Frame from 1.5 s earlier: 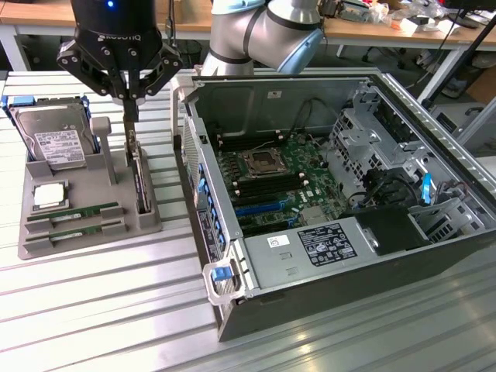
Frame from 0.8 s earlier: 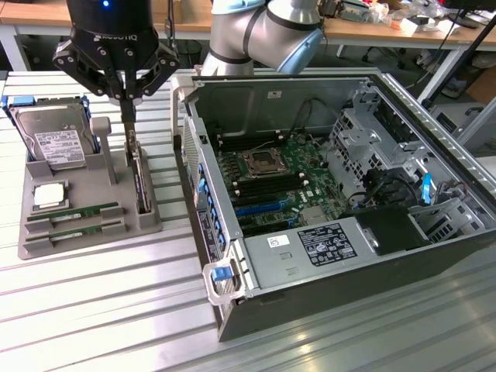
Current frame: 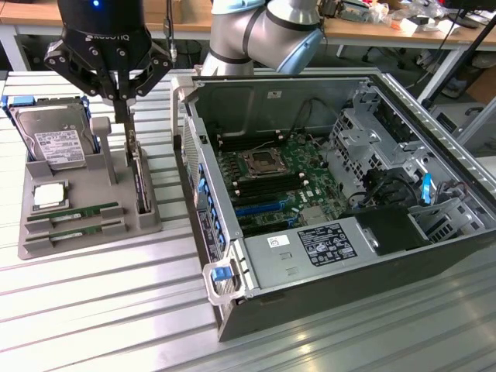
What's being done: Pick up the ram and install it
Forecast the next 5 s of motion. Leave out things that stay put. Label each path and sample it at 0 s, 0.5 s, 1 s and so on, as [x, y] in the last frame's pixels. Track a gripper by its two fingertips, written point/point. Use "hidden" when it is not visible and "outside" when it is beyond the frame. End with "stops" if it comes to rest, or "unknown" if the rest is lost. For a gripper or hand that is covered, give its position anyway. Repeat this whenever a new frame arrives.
gripper: [125, 119]/[125, 119] [122, 119]/[121, 119] [118, 119]/[117, 119] [112, 120]/[111, 120] stops

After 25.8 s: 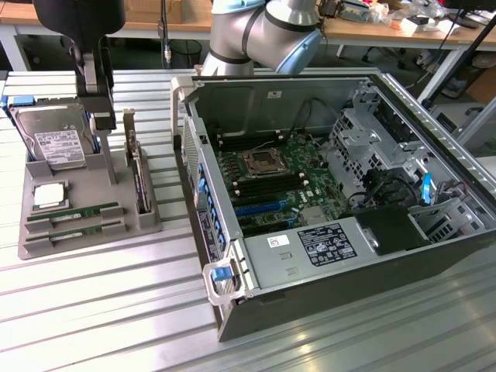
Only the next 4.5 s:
gripper: [107, 122]/[107, 125] [107, 118]/[107, 129] [106, 119]/[106, 129] [103, 120]/[104, 130] [102, 121]/[103, 132] [101, 123]/[102, 134] [101, 124]/[102, 135] [102, 127]/[102, 137] stops

